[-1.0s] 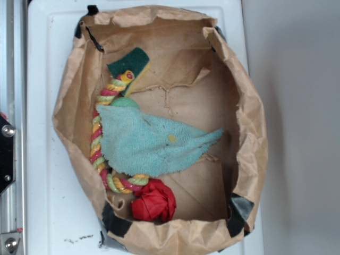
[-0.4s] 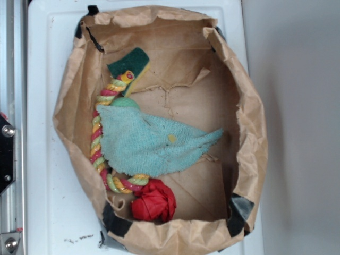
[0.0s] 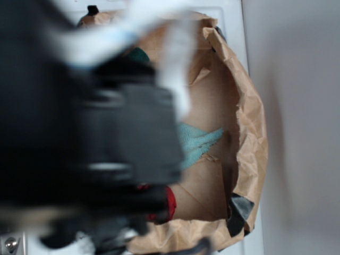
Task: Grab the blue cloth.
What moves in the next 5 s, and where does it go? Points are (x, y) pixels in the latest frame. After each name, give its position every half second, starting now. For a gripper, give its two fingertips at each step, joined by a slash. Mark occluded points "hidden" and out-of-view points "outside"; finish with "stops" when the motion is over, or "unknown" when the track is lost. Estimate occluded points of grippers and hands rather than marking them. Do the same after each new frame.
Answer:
blue cloth: (151, 141) (151, 141) (151, 141) (151, 141) (151, 141) (151, 142) (151, 142) (151, 143) (151, 142) (147, 142) (140, 142)
black robot gripper: (109, 218)/(104, 122) (152, 168)/(150, 89) (163, 159)/(159, 85) (160, 162)/(156, 88) (154, 170)/(148, 97) (164, 172)/(156, 99) (173, 169)/(164, 98) (185, 165)/(174, 99) (193, 161)/(181, 104) (185, 152)/(179, 120) (176, 148)/(173, 127)

